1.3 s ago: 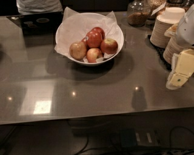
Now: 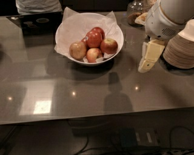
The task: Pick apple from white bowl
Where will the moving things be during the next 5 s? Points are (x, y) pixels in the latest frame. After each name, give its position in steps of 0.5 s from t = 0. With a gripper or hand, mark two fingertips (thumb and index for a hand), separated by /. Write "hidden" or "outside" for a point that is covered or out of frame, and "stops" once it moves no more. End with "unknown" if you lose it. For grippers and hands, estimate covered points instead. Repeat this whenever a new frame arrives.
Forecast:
robot gripper: (141, 71)/(135, 21) (137, 67)/(133, 16) (134, 63)/(130, 12) (123, 56)/(119, 14) (111, 48)/(109, 17) (102, 43)/(101, 19) (98, 42)/(97, 19) (95, 42)/(94, 20) (94, 44)/(93, 22) (93, 46)/(91, 24) (92, 47)/(90, 26)
human hand on the left: outside outside (32, 12)/(29, 14) (33, 12)/(29, 14) (34, 13)/(30, 14) (33, 13)/(29, 14) (29, 14)/(24, 15) (26, 14)/(21, 15) stops
human hand on the right: outside outside (40, 12)/(43, 13) (44, 12)/(47, 13) (47, 12)/(51, 13) (50, 11)/(55, 13) (55, 10)/(59, 12) (58, 10)/(62, 12) stops

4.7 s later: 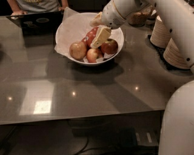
red apple with sticker: (94, 39) (94, 39) (94, 39) (94, 39) (94, 39) (94, 39) (94, 39) (92, 40) (91, 40) (91, 39) (92, 33)
plain red apple: (98, 34) (98, 34) (98, 34) (98, 34) (98, 34) (98, 34) (98, 34) (99, 38) (101, 43) (101, 44) (102, 45)
robot gripper: (92, 47)/(90, 25) (92, 47)/(90, 26) (91, 48)/(89, 28) (93, 51)/(91, 30) (94, 53)/(92, 31) (94, 53)/(91, 31) (94, 53)/(91, 31) (92, 50)/(89, 31) (91, 48)/(88, 31) (91, 47)/(87, 30) (93, 41)/(89, 23)

